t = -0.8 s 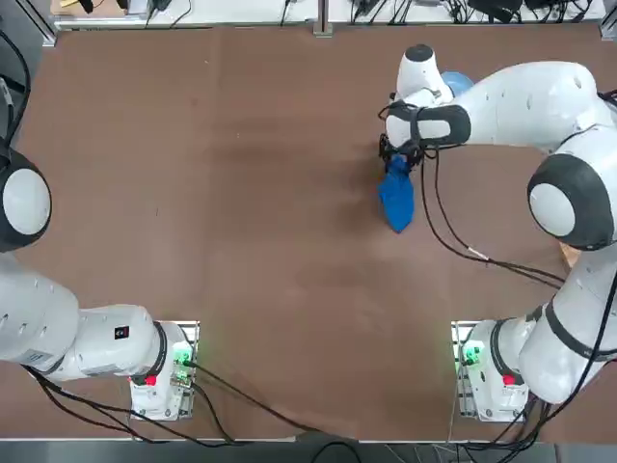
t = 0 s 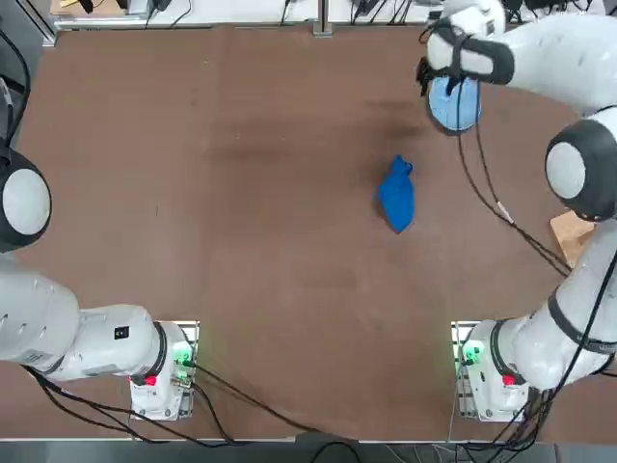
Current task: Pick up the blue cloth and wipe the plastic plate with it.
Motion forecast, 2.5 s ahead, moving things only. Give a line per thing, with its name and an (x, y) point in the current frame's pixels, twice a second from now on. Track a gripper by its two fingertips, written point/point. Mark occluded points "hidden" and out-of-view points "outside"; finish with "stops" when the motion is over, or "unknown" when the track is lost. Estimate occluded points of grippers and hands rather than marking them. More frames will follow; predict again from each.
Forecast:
right gripper: (422, 95)/(448, 95) (459, 68)/(486, 65) (491, 26)/(521, 22) outside outside outside

